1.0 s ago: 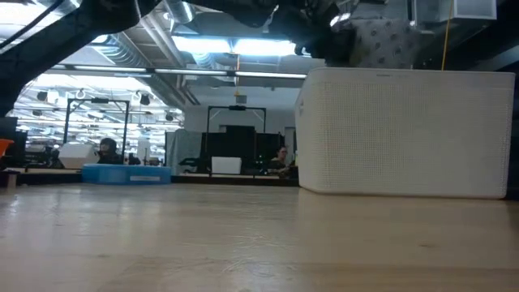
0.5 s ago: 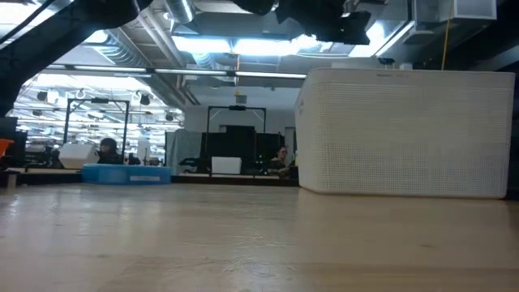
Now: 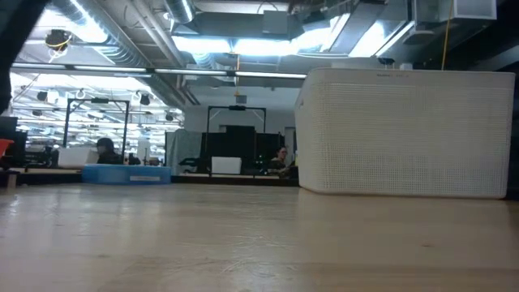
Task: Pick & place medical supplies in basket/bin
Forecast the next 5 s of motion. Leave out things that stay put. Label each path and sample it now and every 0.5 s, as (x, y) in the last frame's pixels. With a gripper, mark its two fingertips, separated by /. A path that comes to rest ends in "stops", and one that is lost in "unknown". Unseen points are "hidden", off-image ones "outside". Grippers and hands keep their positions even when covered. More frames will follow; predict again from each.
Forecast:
robot's left gripper: outside outside outside outside outside outside (231, 27)/outside (221, 75)/(202, 55) (164, 31)/(135, 8) (134, 48)/(105, 23) (139, 69)/(127, 52)
robot's right gripper: outside outside outside outside outside outside outside (460, 10)/(408, 40) (468, 24)/(416, 49) (464, 27)/(415, 52) (432, 43)/(401, 61)

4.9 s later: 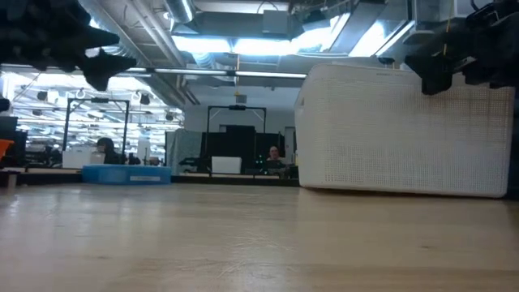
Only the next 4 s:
white perforated basket: (403, 131) (402, 127) (400, 123) stops
robot's left gripper: (137, 65)/(123, 46) (134, 101)/(134, 93) (127, 113)/(134, 108) (125, 123)/(136, 109) stops
robot's right gripper: (440, 37)/(405, 58) (418, 67)/(395, 75) (412, 80)/(392, 78) (413, 83)/(393, 77) stops

